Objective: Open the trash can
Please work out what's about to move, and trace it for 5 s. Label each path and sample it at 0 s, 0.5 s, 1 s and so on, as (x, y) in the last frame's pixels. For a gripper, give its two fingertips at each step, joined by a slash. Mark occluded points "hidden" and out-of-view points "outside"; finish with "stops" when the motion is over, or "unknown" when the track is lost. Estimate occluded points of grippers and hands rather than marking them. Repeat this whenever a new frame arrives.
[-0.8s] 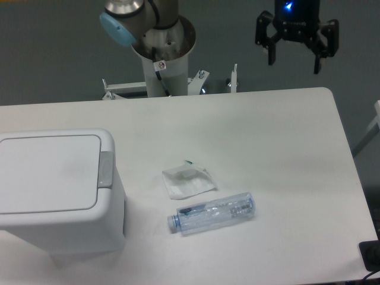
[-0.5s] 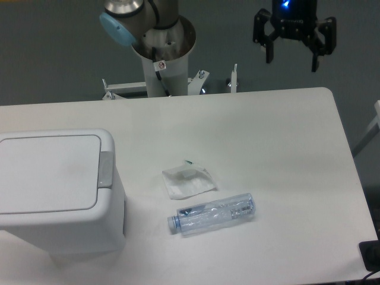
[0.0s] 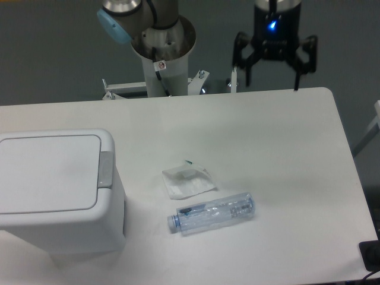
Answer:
gripper: (295, 87)/(251, 83) (245, 128)/(199, 131) (172, 155)/(127, 154) (160, 165)/(116, 165) (155, 171)/(111, 170) (154, 172)/(110, 172) (154, 172)/(110, 172) (154, 174)/(110, 174) (150, 175)/(107, 175) (151, 175)/(107, 174) (162, 174)/(119, 175)

